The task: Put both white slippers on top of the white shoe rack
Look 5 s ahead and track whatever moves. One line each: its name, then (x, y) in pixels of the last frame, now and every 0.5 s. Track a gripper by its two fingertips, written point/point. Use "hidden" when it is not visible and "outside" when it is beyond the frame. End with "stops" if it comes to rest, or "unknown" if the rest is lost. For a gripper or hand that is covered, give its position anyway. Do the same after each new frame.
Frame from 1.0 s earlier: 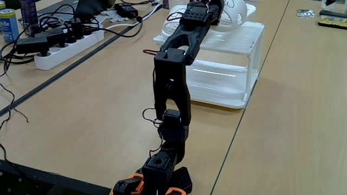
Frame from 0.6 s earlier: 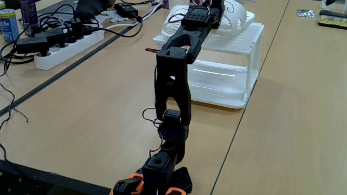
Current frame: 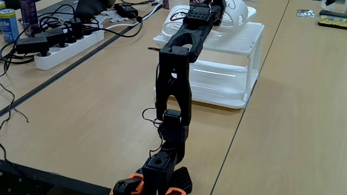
white slipper with dog drawing: (231, 13) (229, 18) (229, 24) (229, 30) stops
gripper: (223, 3)/(223, 4) (224, 2)/(221, 10) (227, 13)/(225, 20) (230, 19)/(227, 27) (230, 21)/(227, 28) (230, 19)/(226, 31) (229, 18)/(224, 30) (223, 23)/(219, 35) (223, 18)/(219, 30) (217, 24)/(217, 25) (215, 48)/(215, 48)

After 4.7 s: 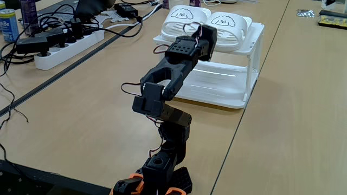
gripper: (216, 36)/(216, 37) (215, 48)/(215, 49) (217, 48)/(217, 49) (218, 50)/(218, 51) (219, 49)/(219, 50) (220, 47)/(220, 48) (216, 52)/(216, 52) (206, 42)/(206, 43) (186, 3)/(186, 3) (168, 16)/(168, 16) (159, 34)/(159, 33)

